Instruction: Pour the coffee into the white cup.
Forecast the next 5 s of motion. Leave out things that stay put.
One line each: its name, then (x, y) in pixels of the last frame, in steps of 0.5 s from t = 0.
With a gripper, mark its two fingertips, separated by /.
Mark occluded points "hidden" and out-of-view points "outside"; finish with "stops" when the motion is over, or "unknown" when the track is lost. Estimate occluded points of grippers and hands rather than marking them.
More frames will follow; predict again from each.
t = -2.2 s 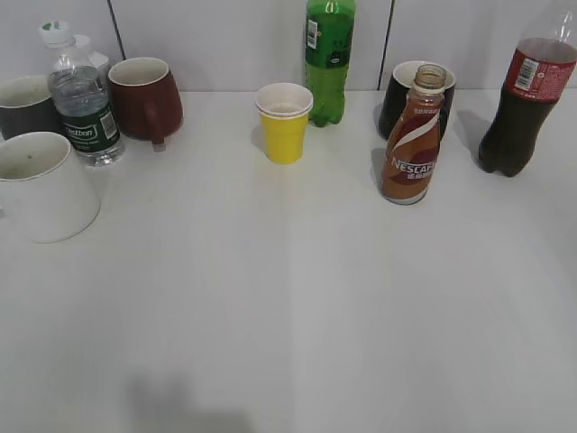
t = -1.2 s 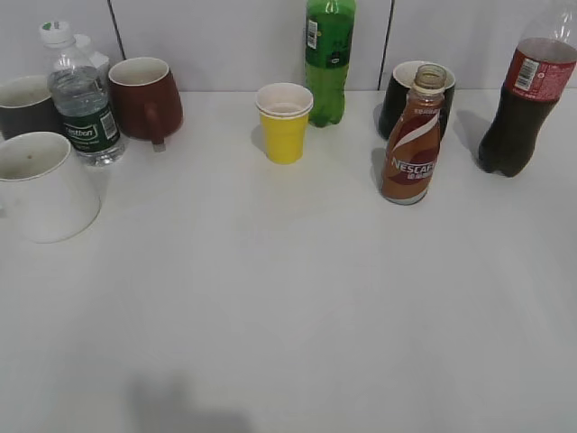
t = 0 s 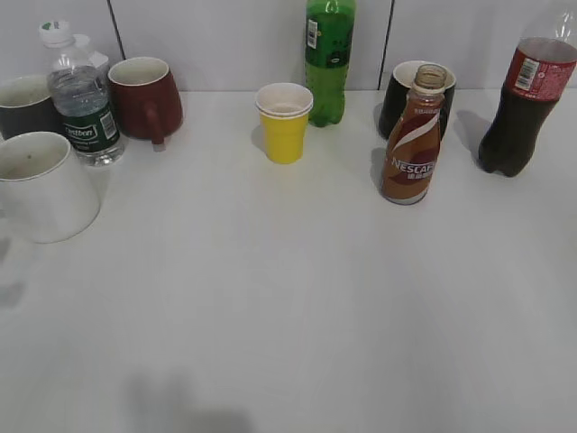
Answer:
white mug: (44, 187) (44, 187) (44, 187) (44, 187) (44, 187) (45, 186) (46, 186) (52, 183) (64, 183) (85, 187) (131, 154)
robot's left gripper: outside outside outside outside outside outside/(5, 184) outside/(6, 177) outside/(15, 166) (15, 166)/(18, 166) (49, 157)/(51, 158) (120, 113)/(121, 114)

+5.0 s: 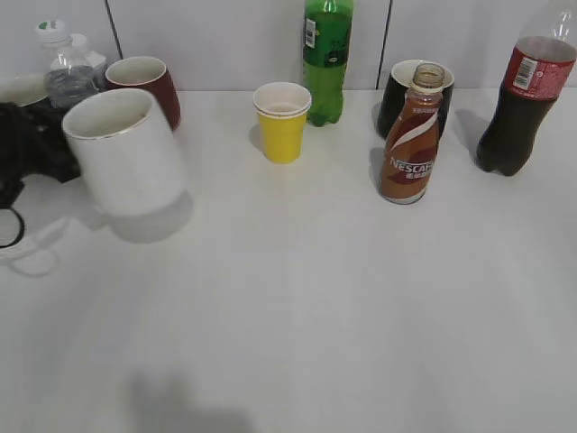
white mug: (125, 152) (191, 183) (203, 177) (210, 178) (213, 178) (213, 179) (213, 179) (213, 179) (213, 179) (213, 179) (237, 178)
brown Nescafe coffee bottle: (414, 138) (414, 138) (414, 138) (414, 138) (414, 138) (414, 138) (414, 138) (414, 138) (414, 137) (413, 137) (425, 116)
robot's left gripper: (112, 115)/(114, 116) (191, 138)/(192, 139) (210, 129)/(211, 131) (219, 131)/(220, 133) (221, 134)/(222, 135) (221, 134)/(222, 135) (221, 134)/(222, 136) (221, 134)/(222, 136) (221, 135)/(222, 136) (221, 135)/(222, 137) (226, 132)/(227, 133)
robot's right gripper: outside outside outside outside outside outside (459, 192)/(511, 175) (412, 178)/(456, 160) (373, 166)/(411, 145) (367, 159)/(397, 144) (369, 147)/(399, 130)

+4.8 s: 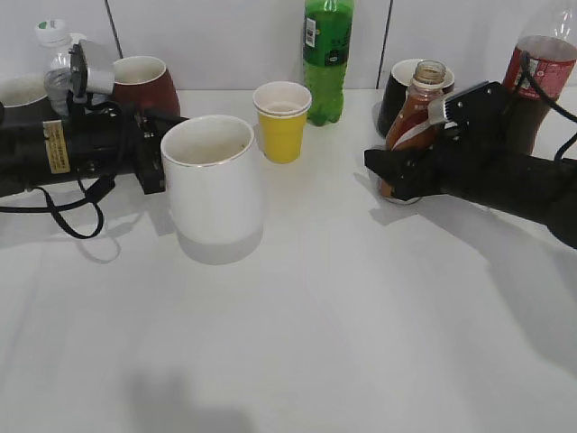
white mug: (213, 179) (287, 175) (362, 172) (368, 170) (375, 168) (381, 166) (381, 175) (378, 189) stops
brown Nescafe coffee bottle: (413, 136) (450, 74) (487, 11) (491, 15) (495, 20) (498, 24) (498, 23) (497, 22) (496, 21) stops
robot's left gripper: (221, 134)/(222, 136) (276, 120)/(277, 122) (359, 118)/(360, 120) (374, 112)/(375, 114) (377, 112)/(378, 114) (378, 111)/(380, 113) (379, 120)/(381, 122) (380, 130)/(382, 133) (383, 129)/(384, 132) stops
robot's right gripper: (368, 156)/(398, 142) (398, 76)/(434, 46) (436, 43)/outside (446, 43)/outside (453, 45)/outside (455, 44)/outside (456, 44)/outside (455, 41)/outside (450, 37)/outside stops

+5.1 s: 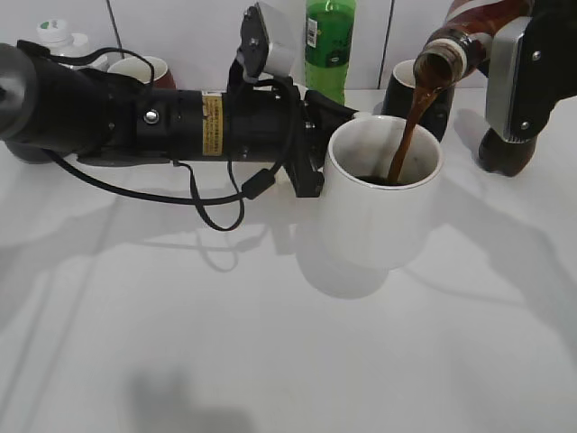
white mug: (380, 190) (379, 197) (378, 200) (381, 192) (385, 180) (347, 164) (282, 144) (188, 134) (117, 151) (101, 168) (94, 184)
brown Nescafe coffee bottle: (492, 21) (492, 20) (491, 19) (489, 17) (482, 14) (469, 17) (455, 24) stops
robot's left gripper: (385, 129)/(386, 132) (386, 137)/(387, 140) (387, 137)/(388, 139) (390, 134)/(391, 137) (391, 114)/(393, 116) (379, 108)/(380, 110) (291, 92)/(293, 94) (176, 84)/(178, 85) (77, 124)/(80, 124) (44, 126)/(47, 126) (44, 163)/(48, 163)
robot's right gripper: (451, 35)/outside (452, 34)/outside (452, 33)/outside (447, 28)/outside (430, 32)/outside (403, 38)/outside (402, 25)/(441, 0) stops

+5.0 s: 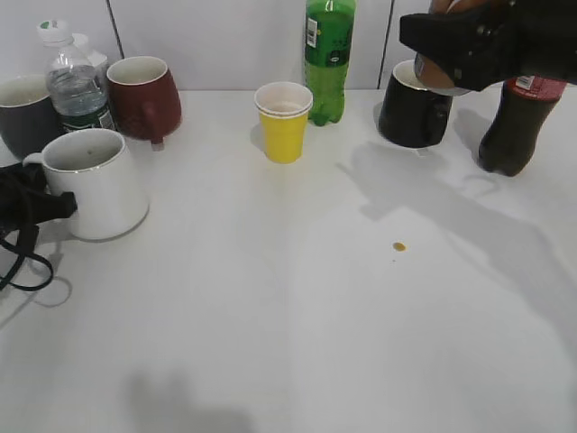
brown Nescafe coffee bottle: (453, 25) (453, 25) (453, 25) (460, 26) (474, 47) (479, 94) (458, 125) (457, 133) (455, 141) stops
robot's left gripper: (44, 163)/(48, 163) (45, 162)/(50, 162) (20, 176)/(45, 175) (17, 176)/(43, 177) (16, 163)/(44, 167) (7, 131)/(35, 135) outside/(4, 95) outside/(7, 102) outside outside outside
robot's right gripper: (402, 25)/(441, 1) (402, 25)/(441, 1) (402, 25)/(441, 1) (402, 24)/(441, 0) (424, 37)/(466, 18) (426, 117)/(467, 101) (410, 143)/(447, 132) (412, 157)/(449, 148) (415, 160)/(460, 150) (429, 176)/(476, 165) (458, 180)/(506, 168)

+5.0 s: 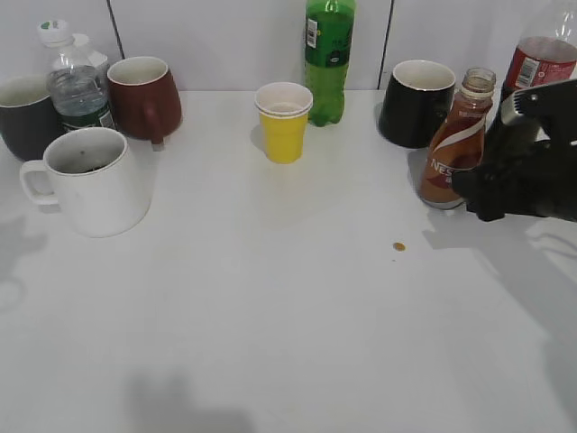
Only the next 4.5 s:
robot's right gripper: (455, 181)/(504, 169) (518, 184)/(575, 177) outside outside stops

